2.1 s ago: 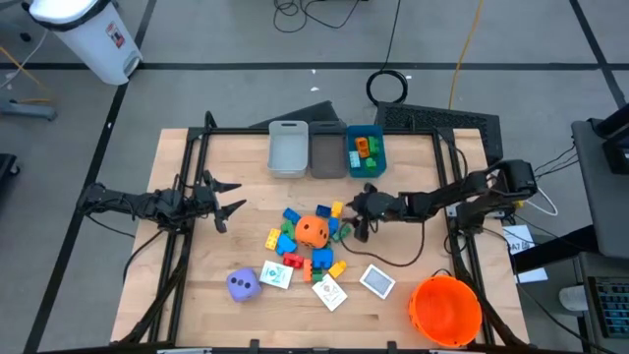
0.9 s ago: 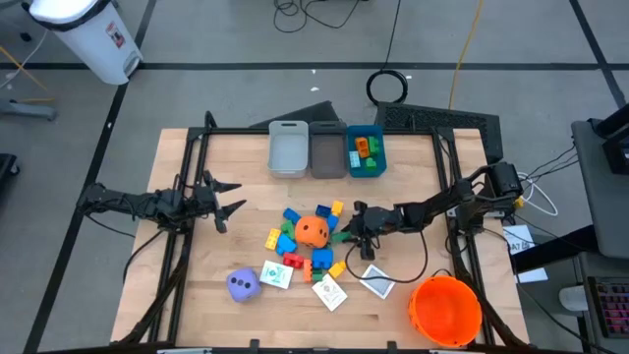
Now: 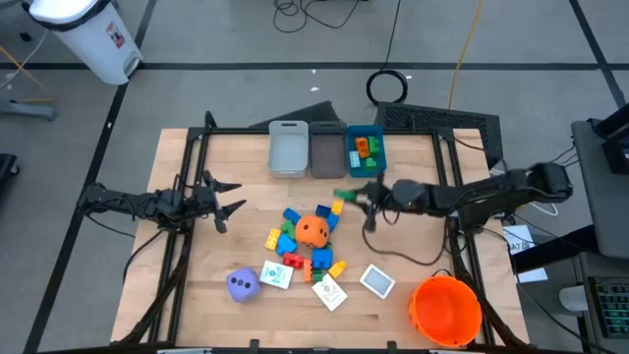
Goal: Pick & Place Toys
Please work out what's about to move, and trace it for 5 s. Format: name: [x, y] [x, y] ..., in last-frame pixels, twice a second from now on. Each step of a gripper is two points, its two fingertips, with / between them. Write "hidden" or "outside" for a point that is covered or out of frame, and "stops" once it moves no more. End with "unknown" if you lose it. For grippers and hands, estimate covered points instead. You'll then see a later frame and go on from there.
green toy block: [345, 195] [363, 147] [372, 140] [372, 145] stops
blue toy block: [332, 222] [332, 222] [332, 222] [332, 222] [332, 222] [332, 223] [355, 223] [355, 225] stops
yellow toy block: [337, 208] [337, 208] [337, 208] [337, 208] [337, 208] [337, 209] [350, 209] [349, 209] stops
robot's right gripper: [345, 198]/[346, 192] [360, 151]/[364, 148] [369, 141]/[377, 138] [350, 161]/[360, 150] [335, 200]/[339, 185] [327, 216]/[329, 203] [355, 212]/[358, 200] [351, 221]/[355, 209] [353, 229]/[359, 211] [349, 233]/[353, 215] [351, 231]/[354, 217]

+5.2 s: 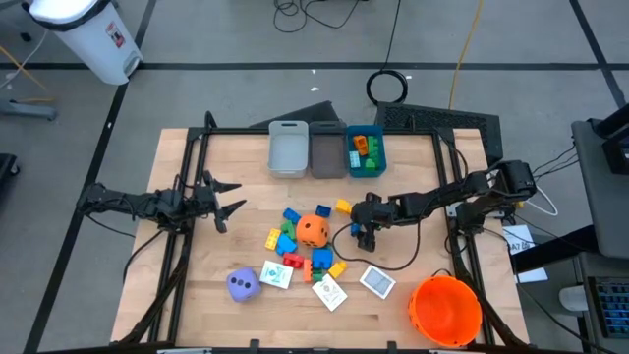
blue toy block: [356, 229] [355, 202] [355, 189] [356, 177] [357, 164] stops
yellow toy block: [344, 206] [344, 206] [344, 206] [344, 206] [344, 206] [344, 207] [345, 207] [345, 207] [347, 195] [349, 183] [358, 166]
robot's right gripper: [351, 234]/[353, 219] [348, 209]/[354, 193] [356, 161]/[367, 150] [352, 163]/[365, 151] [340, 185]/[347, 169] [337, 217]/[340, 199] [339, 216]/[343, 198] [341, 216]/[344, 200] [343, 212]/[344, 205] [346, 188]/[349, 180] [358, 157]/[364, 152]

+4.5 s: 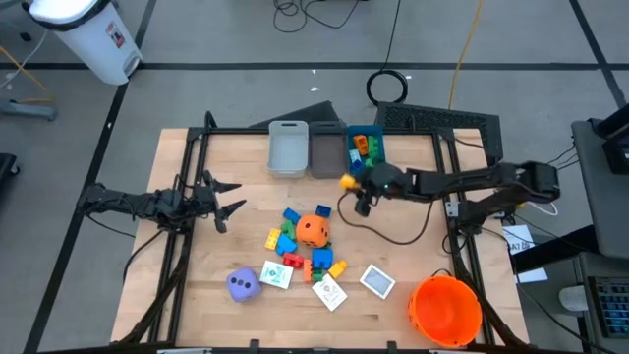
yellow toy block: [349, 183] [358, 166] [367, 150] [366, 151] stops
card deck with grey-blue back: [377, 281] [377, 281] [377, 281] [377, 281] [377, 281] [377, 281] [377, 281] [377, 281] [377, 282] [376, 283] [360, 248]
robot's right gripper: [346, 188]/[349, 180] [358, 157]/[364, 152] [365, 153]/[371, 149] [361, 154]/[371, 147] [357, 157]/[369, 148] [339, 178]/[344, 164] [333, 201]/[335, 185] [351, 287]/[345, 270] [369, 281]/[368, 280] [368, 279]/[368, 279] [355, 241]/[355, 241]

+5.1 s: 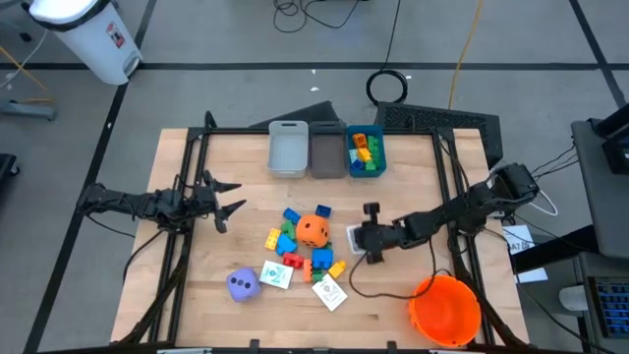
yellow toy block: [337, 268] [337, 268] [337, 268] [337, 269] [337, 269] [342, 252] [355, 191] [366, 146] stops
robot's right gripper: [353, 231]/[353, 230] [340, 233]/[340, 232] [341, 272]/[337, 257] [343, 277]/[338, 263] [341, 273]/[339, 266] [346, 259]/[344, 252] [355, 188]/[358, 182] [369, 152]/[375, 148] [360, 154]/[370, 146] [341, 197]/[346, 184] [333, 230]/[334, 214]

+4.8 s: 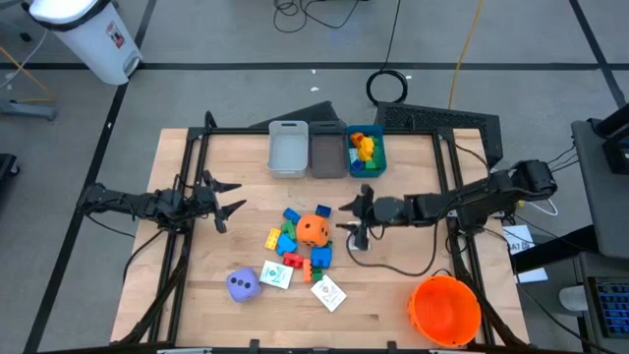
robot's left gripper: [242, 186]/[246, 200] [242, 186]/[246, 200] [242, 186]/[246, 200] [242, 186]/[246, 200] [242, 186]/[246, 200] [242, 186]/[246, 200] [242, 186]/[246, 200] [243, 187]/[247, 202] [235, 177]/[237, 192] [267, 201]/[266, 217] [310, 230]/[306, 247]
robot's right gripper: [336, 224]/[338, 209] [329, 243]/[329, 223] [323, 243]/[324, 217] [316, 234]/[321, 208] [312, 230]/[316, 212] [316, 224]/[316, 223] [338, 226]/[338, 226] [357, 224]/[357, 224] [363, 221]/[363, 220] stops

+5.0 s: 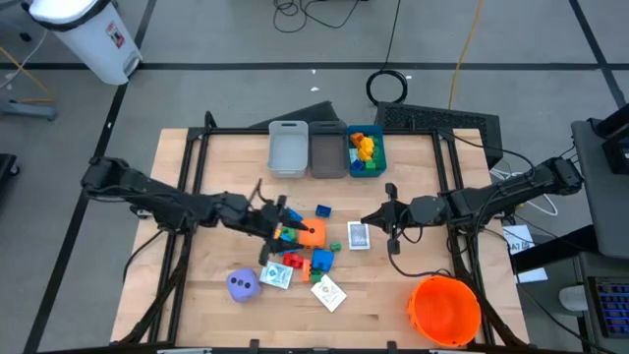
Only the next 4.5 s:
large orange die: [312, 233] [311, 232] [311, 231] [311, 229] [312, 223] [312, 219] [311, 214] [303, 184] [283, 136] [282, 134]
robot's left gripper: [310, 230]/[306, 247] [317, 238]/[317, 255] [317, 230]/[316, 250] [314, 223]/[315, 243] [310, 216]/[313, 235] [308, 219]/[310, 230] [309, 215]/[312, 224] [301, 180]/[305, 190] [276, 131]/[284, 138] [279, 128]/[286, 134]

